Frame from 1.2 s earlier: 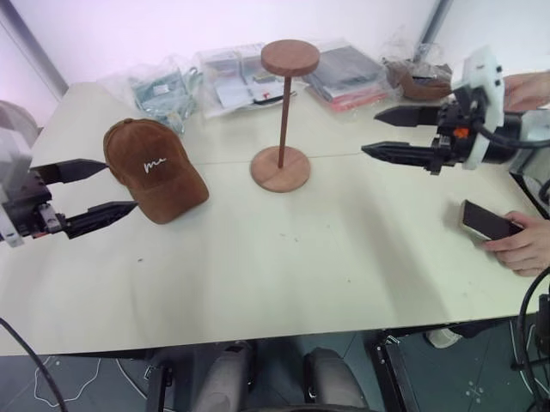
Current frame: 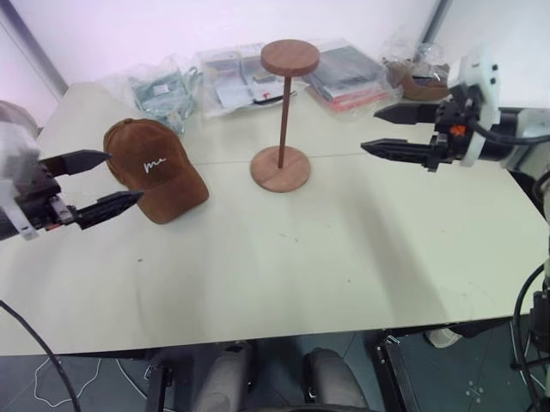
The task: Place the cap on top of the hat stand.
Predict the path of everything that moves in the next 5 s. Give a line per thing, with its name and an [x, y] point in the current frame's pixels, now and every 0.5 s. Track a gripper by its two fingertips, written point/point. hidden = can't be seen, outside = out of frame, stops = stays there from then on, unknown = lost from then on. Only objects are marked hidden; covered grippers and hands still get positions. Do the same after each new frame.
brown baseball cap: [155, 170] [155, 170] [156, 169] [160, 168] [163, 166] [163, 164] [163, 161] [169, 152] [192, 117] [233, 50] [270, 42]
left gripper: [112, 155]/[143, 193] [135, 180]/[166, 216] [144, 204]/[168, 236] [150, 201]/[172, 230] [153, 190]/[177, 218] [154, 188]/[176, 211] [157, 191]/[169, 205] [161, 188]/[164, 191] [177, 156]/[181, 159] [207, 97]/[212, 103] [239, 93]/[243, 99]
right gripper: [374, 115]/[360, 145] [357, 121]/[346, 152] [342, 141]/[335, 172] [333, 161]/[327, 192] [331, 164]/[324, 195] [332, 162]/[324, 192] [333, 159]/[324, 190] [334, 156]/[326, 187] [340, 150]/[331, 181] [352, 142]/[341, 171] [359, 138]/[347, 166]

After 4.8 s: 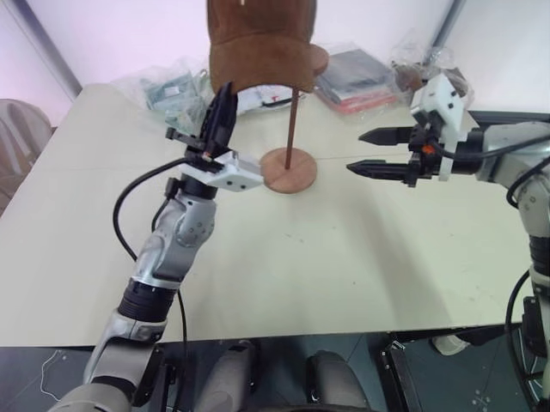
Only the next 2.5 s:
brown baseball cap: [262, 31] [282, 60] [302, 88] [302, 102] stops
left gripper: [230, 82]/[235, 88] [252, 111]/[256, 117] [274, 140]/[277, 146] [278, 155]/[286, 170] [284, 169]/[304, 200] [227, 148]/[258, 184]
right gripper: [358, 138]/[346, 167] [361, 138]/[348, 166] [363, 138]/[351, 166] [363, 136]/[350, 164] [363, 136]/[350, 164] [371, 132]/[357, 161]

